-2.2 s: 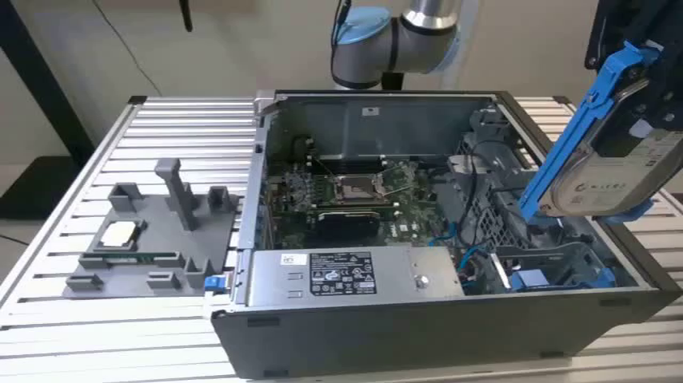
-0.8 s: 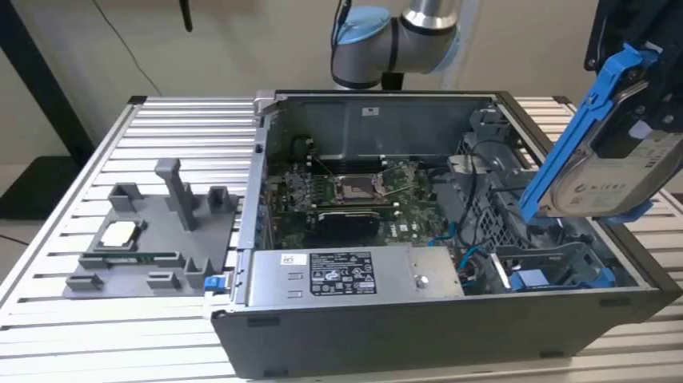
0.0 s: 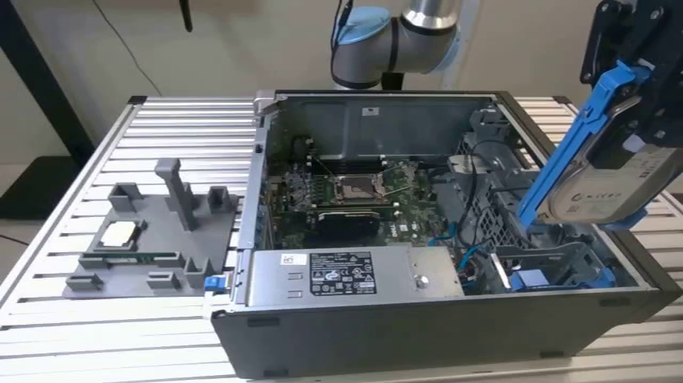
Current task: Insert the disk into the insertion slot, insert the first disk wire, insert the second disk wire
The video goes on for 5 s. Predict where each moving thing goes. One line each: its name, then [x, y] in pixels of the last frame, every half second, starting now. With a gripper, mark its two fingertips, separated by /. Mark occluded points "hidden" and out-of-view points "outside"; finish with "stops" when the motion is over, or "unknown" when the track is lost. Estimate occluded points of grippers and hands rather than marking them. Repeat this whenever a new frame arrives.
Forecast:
hard disk in blue caddy: [626, 155] [624, 161] [620, 166] [617, 170] [613, 175] [610, 178] [608, 182] [606, 185] [604, 188] [603, 190] [598, 196]
gripper: [586, 146]/[603, 164] [583, 153]/[599, 171] [580, 159]/[596, 176] [577, 163]/[593, 181] [575, 166]/[591, 184] [573, 169]/[589, 187] [571, 172]/[587, 190] [570, 176]/[585, 194] [570, 177]/[585, 195] [569, 179]/[584, 198] [567, 186]/[581, 204]

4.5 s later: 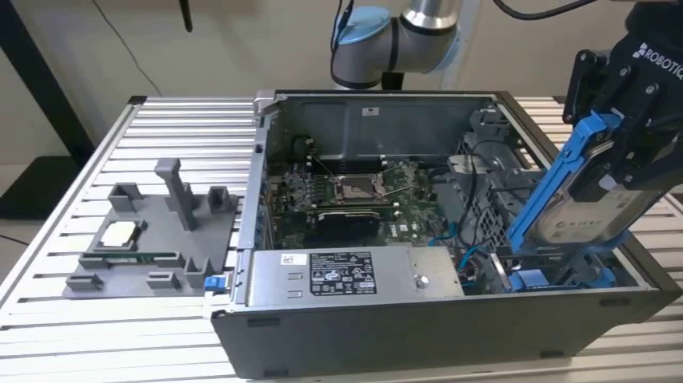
hard disk in blue caddy: [603, 190] [598, 196] [593, 202] [589, 207] [585, 210] [583, 212] [581, 215] [580, 218] [579, 221] [568, 234] [555, 251]
gripper: [569, 179]/[584, 198] [567, 186]/[581, 204] [563, 190]/[577, 208] [560, 193]/[573, 211] [556, 199]/[569, 217] [553, 198]/[565, 216] [556, 199]/[568, 217] [555, 203]/[567, 221] [553, 208]/[565, 226] [548, 214]/[559, 232] [544, 218]/[556, 237]

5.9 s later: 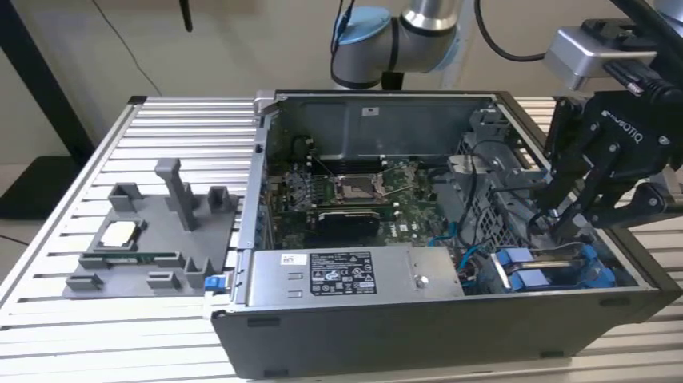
gripper: [547, 207]/[563, 232] [545, 204]/[560, 228] [543, 199]/[559, 223] [540, 192]/[555, 216] [538, 182]/[551, 205] [540, 178]/[553, 201] [533, 177]/[546, 199] [535, 177]/[549, 198] [540, 185]/[547, 196] [541, 188]/[546, 195] [544, 191]/[549, 198]

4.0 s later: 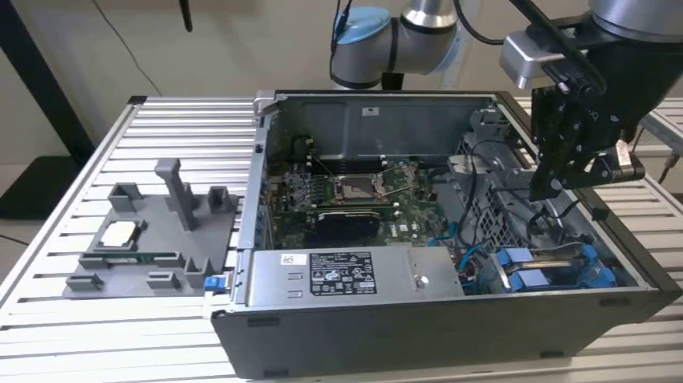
gripper: [540, 185]/[547, 196] [541, 188]/[546, 195] [544, 191]/[549, 198] [552, 195]/[556, 202] [559, 198]/[564, 204] [564, 200]/[569, 207] [564, 204]/[569, 211] [565, 209]/[570, 215] [566, 215]/[570, 221] [567, 219]/[572, 226] [568, 224]/[573, 231]

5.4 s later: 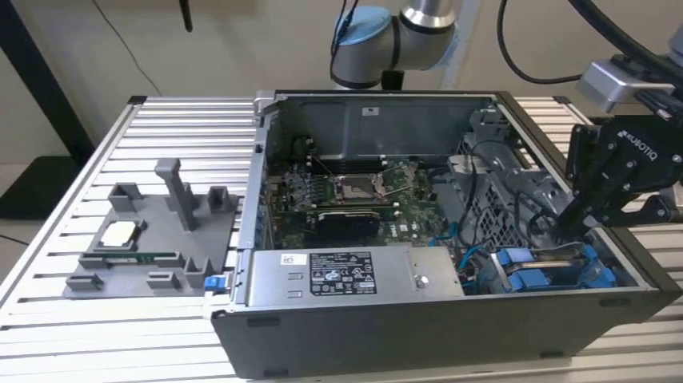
gripper: [568, 225]/[573, 232] [568, 225]/[573, 232] [568, 226]/[573, 233] [570, 230]/[575, 237] [573, 235]/[578, 242] [571, 238]/[576, 244] stops

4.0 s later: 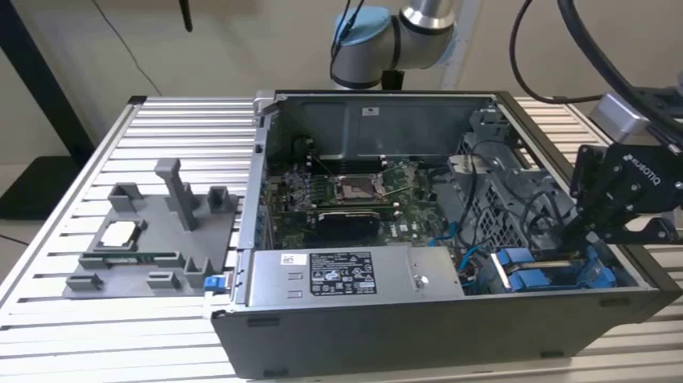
gripper: [571, 239]/[576, 246] [571, 240]/[576, 247] [571, 240]/[576, 247] [571, 241]/[576, 248] [572, 241]/[576, 248] [572, 242]/[576, 249] [570, 243]/[575, 250] [569, 244]/[574, 251] [568, 240]/[575, 253] [573, 232]/[582, 245] [580, 224]/[588, 237]

